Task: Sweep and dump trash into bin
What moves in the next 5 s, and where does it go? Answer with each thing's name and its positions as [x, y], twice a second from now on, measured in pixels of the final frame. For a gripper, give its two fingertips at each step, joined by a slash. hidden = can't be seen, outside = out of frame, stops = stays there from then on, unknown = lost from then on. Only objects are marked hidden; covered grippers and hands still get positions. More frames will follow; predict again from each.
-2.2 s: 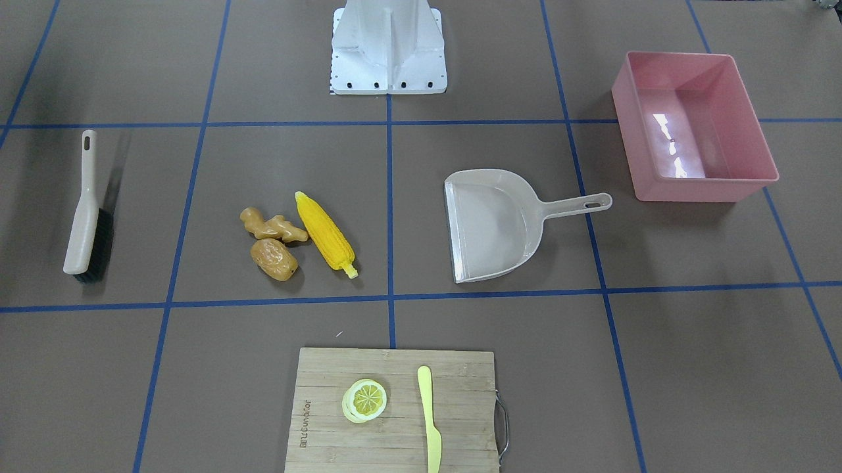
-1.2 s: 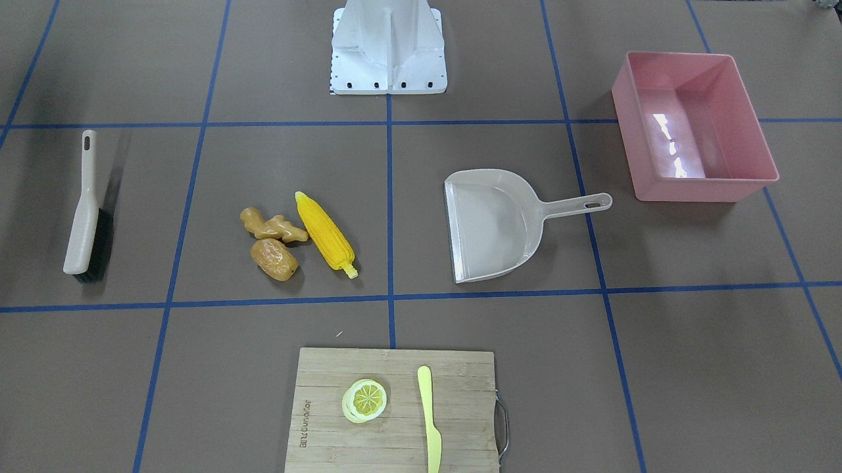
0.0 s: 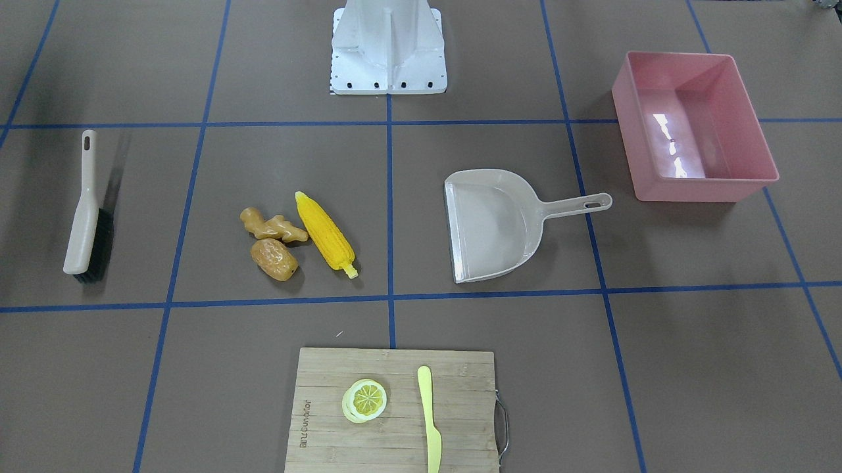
robot's left gripper: outside outside outside outside outside outside [786, 209]/[725, 185] [700, 213]/[651, 175] [648, 214]/[620, 168] [596, 228]/[581, 183] [570, 230]/[560, 188]
robot's right gripper: outside outside outside outside outside [50, 116]/outside [77, 138]/[23, 134] [93, 167]/[40, 164] [100, 169]/[49, 166] [113, 165]/[65, 163] [112, 164]/[74, 163]

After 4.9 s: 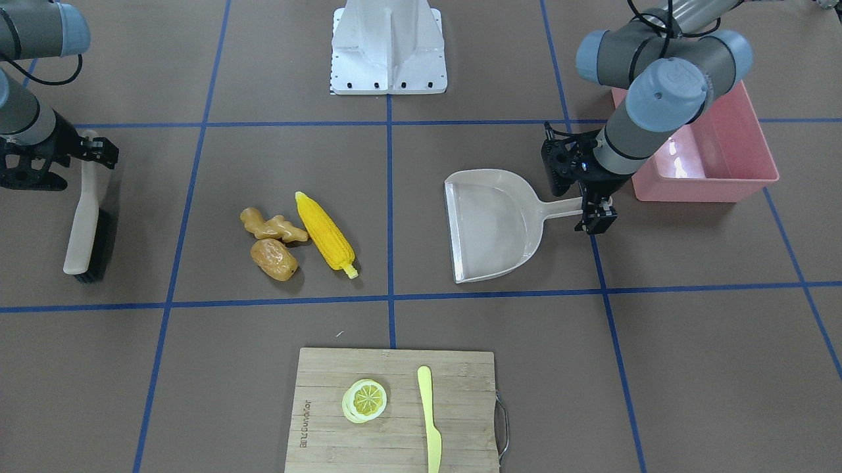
white hand brush: [87, 218] [85, 219] [85, 222] [98, 233] [112, 243] [129, 245] [141, 244] [142, 236] [143, 229] [180, 223] [225, 219]
white dustpan: [501, 223] [501, 223] [501, 224] [503, 226] [505, 227] [504, 226] [494, 226] [462, 232] [430, 238] [420, 239] [415, 239]
robot's left gripper: [573, 230]/[563, 188] [571, 236]/[561, 195] [575, 242]/[565, 204] [573, 232]/[570, 216] [577, 231]/[574, 217] [596, 224]/[591, 210] [570, 221]/[565, 206] [531, 225]/[527, 211] [503, 232]/[500, 218] [491, 232]/[488, 218] [486, 233]/[483, 219]
robot's right gripper: [114, 164]/[72, 162] [103, 164]/[88, 164] [106, 166]/[92, 165] [123, 181]/[108, 181] [132, 185]/[117, 186] [143, 183]/[128, 187] [155, 178]/[141, 182] [158, 163]/[145, 168] [153, 159]/[143, 165] [181, 165]/[171, 170] [238, 158]/[228, 162]

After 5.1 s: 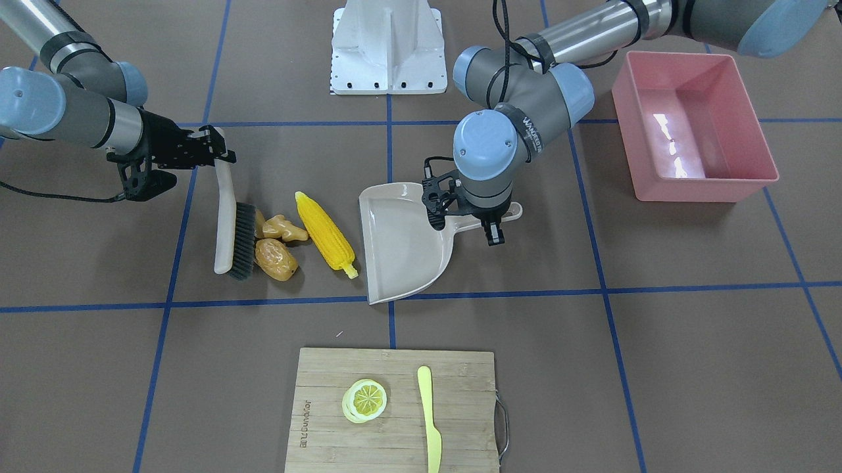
white hand brush: [230, 218] [224, 218] [217, 213] [229, 210] [248, 209] [274, 214] [296, 215] [318, 215] [339, 215] [343, 212] [312, 239]
yellow corn cob: [326, 234] [326, 234] [326, 234] [326, 234] [329, 233] [342, 227] [351, 224] [361, 222] [371, 219] [387, 217] [385, 216]
ginger root: [272, 226] [272, 226] [272, 226] [281, 226] [293, 226] [313, 227] [325, 228] [336, 229] [347, 230] stops
brown potato: [274, 259] [274, 259] [274, 259] [279, 259] [288, 262] [312, 271] [327, 278] [341, 284] [355, 290] stops
robot's right gripper: [238, 158]/[228, 163] [232, 160]/[222, 165] [224, 153]/[215, 158] [227, 148]/[218, 153] [245, 149]/[236, 155] [269, 155]/[260, 161] [295, 156]/[286, 161] [325, 155]/[315, 160] [347, 151]/[337, 156] [344, 145]/[333, 149] [298, 166]/[287, 171]

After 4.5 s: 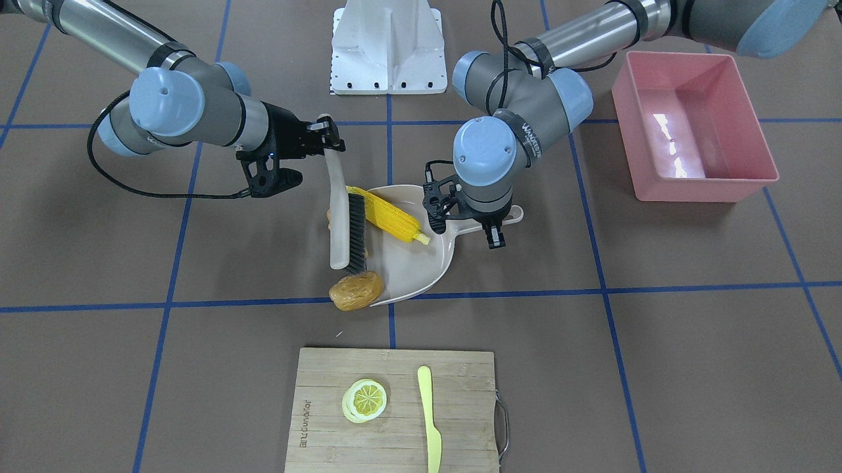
white hand brush: [343, 212] [311, 239] [284, 263] [306, 250] [327, 246] [348, 243] [346, 247] [310, 245] [265, 230] [283, 215] [301, 200]
brown potato: [355, 290] [355, 290] [355, 290] [356, 290] [378, 283] [400, 277] [411, 273] [410, 272] [407, 268] stops
robot's right gripper: [344, 145]/[333, 149] [297, 167]/[286, 172] [275, 201]/[265, 208] [296, 190]/[287, 198] [314, 197]/[304, 205] [330, 191]/[320, 198] [344, 179]/[334, 186] [303, 191]/[292, 197] [269, 167]/[258, 171] [288, 141]/[277, 144] [302, 135]/[291, 138]

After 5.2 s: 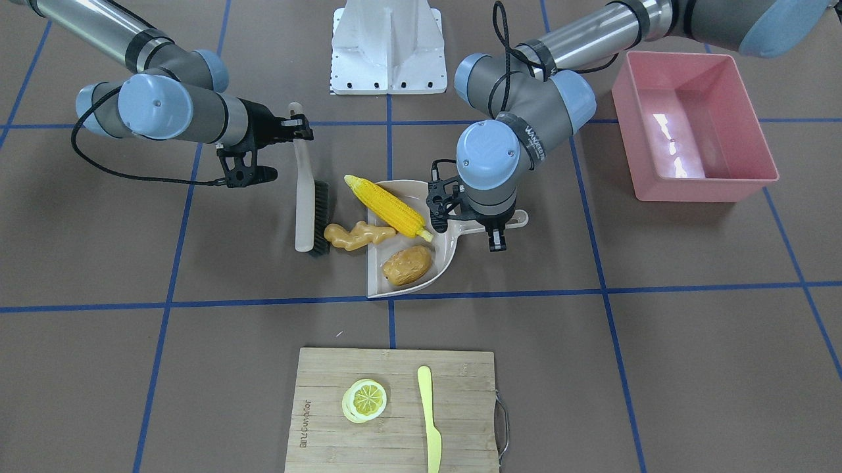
white hand brush: [308, 194] [328, 196] [349, 198] [359, 201] [366, 205] [322, 220] [272, 237] [212, 260] [154, 281] [120, 288] [87, 296]
white dustpan: [417, 238] [418, 238] [418, 239] [418, 241] [417, 243] [416, 243] [415, 242] [439, 247] [511, 248] [609, 232] [708, 216]
yellow corn cob: [388, 208] [395, 210] [403, 212] [407, 216] [410, 219] [408, 218] [404, 217] [424, 218] [486, 216] [573, 202] [660, 188]
ginger root: [359, 235] [378, 240] [398, 245] [406, 250] [411, 254] [410, 254] [408, 253] [431, 257] [503, 259] [603, 243] [702, 227]
brown potato: [407, 264] [409, 267] [411, 270] [408, 274] [404, 278] [402, 278] [400, 277] [430, 285] [518, 292] [635, 273] [751, 254]
robot's left gripper: [492, 238]/[490, 224] [492, 238]/[490, 224] [492, 239]/[491, 225] [492, 244]/[491, 230] [492, 254]/[491, 239] [491, 258]/[490, 244] [492, 259]/[491, 245] [504, 263]/[502, 248] [589, 264]/[583, 247] [685, 253]/[671, 236] [747, 198]/[729, 184]
robot's right gripper: [312, 134]/[301, 136] [336, 135]/[325, 137] [358, 137]/[346, 140] [376, 139]/[364, 141] [377, 142]/[365, 144] [359, 141]/[346, 143] [294, 158]/[282, 159] [225, 183]/[214, 186] [187, 203]/[176, 207] [147, 235]/[135, 241] [114, 246]/[100, 252]

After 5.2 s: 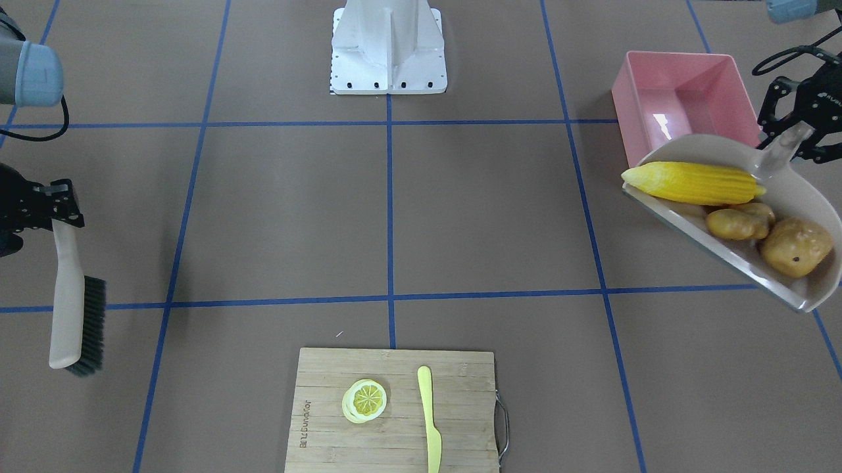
white hand brush: [74, 298] [38, 259] hidden hidden hidden hidden hidden hidden hidden hidden hidden
white dustpan: [746, 210] [789, 148] [796, 95] [797, 58] [792, 59] [788, 60] [781, 60] [771, 59] [760, 58] [750, 55] [743, 52]
yellow corn cob: [693, 183] [755, 131] [765, 81] [767, 45] [763, 45] [759, 46] [753, 45] [742, 44] [730, 42] [721, 38] [716, 36]
ginger root: [741, 221] [802, 164] [807, 111] [805, 72] [799, 72] [793, 71] [784, 71] [770, 69] [755, 68] [742, 66] [734, 65]
brown potato: [796, 247] hidden hidden [838, 89] [832, 88] [827, 86] [818, 85] [800, 85] [783, 85] [767, 85] [750, 87]
robot's left gripper: [771, 173]/[753, 160] [820, 115]/[802, 105] [826, 70]/[809, 60] [824, 39]/[809, 30] [818, 30]/[804, 21] [827, 32]/[813, 23] [823, 35]/[810, 25] [818, 34]/[806, 24] [813, 27]/[802, 16] [810, 21]/[801, 10] [809, 17]/[801, 5]
robot's right gripper: [98, 232]/[82, 238] [44, 186]/[26, 191] [1, 172]/outside outside outside outside outside outside outside outside outside

